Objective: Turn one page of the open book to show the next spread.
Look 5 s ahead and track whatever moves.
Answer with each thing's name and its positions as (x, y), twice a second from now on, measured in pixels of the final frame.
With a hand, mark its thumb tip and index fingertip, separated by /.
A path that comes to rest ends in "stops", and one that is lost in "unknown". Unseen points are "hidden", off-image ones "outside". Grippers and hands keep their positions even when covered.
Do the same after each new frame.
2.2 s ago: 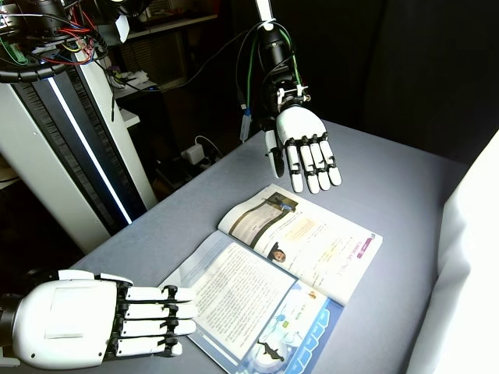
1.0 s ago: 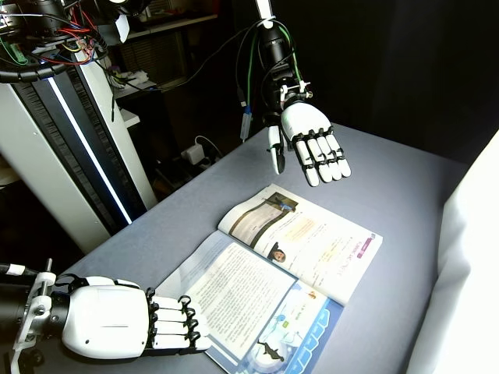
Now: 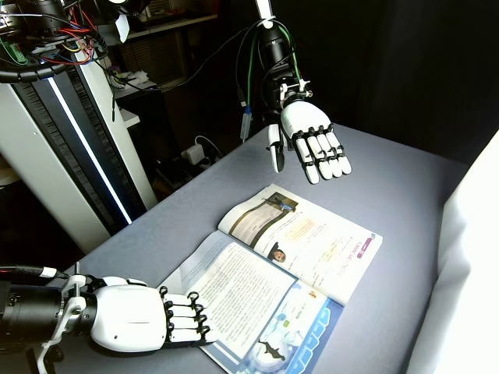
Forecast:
book page with blue border: (249, 308) (256, 302) (267, 284) (279, 266) (290, 248) (300, 241) (291, 253) (269, 276) (253, 297) (247, 309) (247, 309)
left white robot hand: (147, 287)/(206, 304) (156, 285)/(214, 300) (180, 262)/(234, 271) (205, 240)/(255, 242) (227, 212)/(272, 210) (242, 179)/(279, 173) (232, 159)/(267, 146) (212, 143)/(246, 125) (182, 167)/(227, 155) (154, 237)/(216, 243) (151, 271)/(211, 288)
right white robot hand: (279, 171)/(315, 182) (280, 169)/(316, 178) (281, 164)/(320, 171) (283, 159)/(324, 164) (280, 152)/(326, 154) (277, 139)/(328, 131) (277, 130)/(331, 117) (280, 127)/(333, 113) (280, 129)/(331, 115) (282, 134)/(334, 123) (288, 138)/(341, 132)

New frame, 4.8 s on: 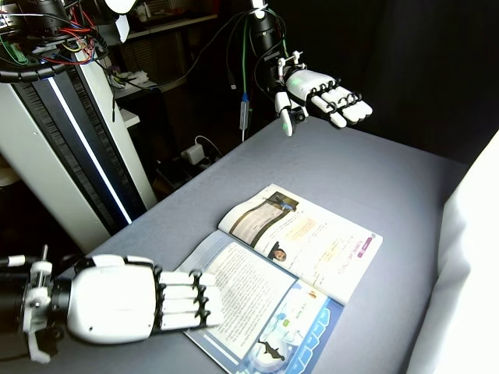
book page with blue border: (247, 309) (247, 309) (249, 309) (260, 298) (273, 278) (286, 257) (295, 245) (298, 244) stops
left white robot hand: (153, 264)/(214, 280) (147, 281)/(206, 302) (145, 289)/(200, 311) (154, 278)/(211, 296) (184, 252)/(238, 263) (214, 226)/(264, 229) (240, 202)/(292, 197) (262, 180)/(323, 168) (238, 163)/(317, 144) (194, 184)/(276, 174) (158, 228)/(228, 237)
right white robot hand: (289, 135)/(343, 126) (287, 143)/(337, 141) (287, 143)/(337, 140) (286, 142)/(337, 139) (287, 140)/(337, 135) (287, 138)/(337, 132) (286, 136)/(337, 128) (283, 132)/(334, 122) (281, 132)/(333, 119) (275, 143)/(328, 136) (267, 160)/(318, 163)

